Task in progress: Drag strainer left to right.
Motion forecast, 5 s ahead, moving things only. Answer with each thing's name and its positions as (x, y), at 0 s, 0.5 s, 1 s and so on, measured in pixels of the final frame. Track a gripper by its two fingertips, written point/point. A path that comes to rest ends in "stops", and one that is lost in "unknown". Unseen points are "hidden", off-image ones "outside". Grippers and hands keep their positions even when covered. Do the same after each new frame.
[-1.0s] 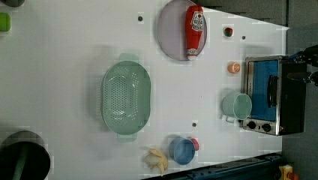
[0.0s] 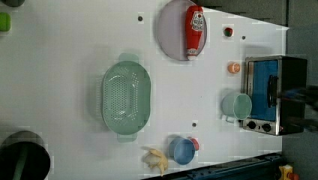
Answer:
green oval strainer: (126, 97) (126, 97) (126, 98) (128, 99) (130, 100) (139, 96) (154, 94) (170, 95) (184, 96) (200, 96) (217, 97)
black robot gripper: (276, 95)/(283, 120) (166, 105)/(183, 130) (134, 99)/(144, 124) (133, 95)/(141, 119) (133, 90)/(138, 114) (142, 84)/(144, 106) (156, 83)/(157, 104) (169, 84)/(170, 105) (182, 84)/(182, 105) (198, 85)/(199, 104) (214, 86)/(215, 105)

